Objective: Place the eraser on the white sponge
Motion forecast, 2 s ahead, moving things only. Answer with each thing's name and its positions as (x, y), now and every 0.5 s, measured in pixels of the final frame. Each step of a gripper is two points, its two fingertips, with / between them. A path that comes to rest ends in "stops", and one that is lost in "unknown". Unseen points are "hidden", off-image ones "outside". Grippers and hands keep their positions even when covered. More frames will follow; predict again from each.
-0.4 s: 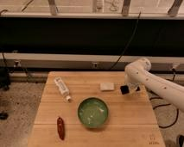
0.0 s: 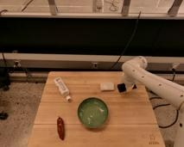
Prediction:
black eraser: (127, 87) (122, 85) (116, 83) (113, 82) (111, 81)
robot's right gripper: (124, 88)/(123, 87) (117, 86)/(116, 85) (114, 85)/(113, 84) (112, 85)/(108, 81) (114, 88)/(103, 77)

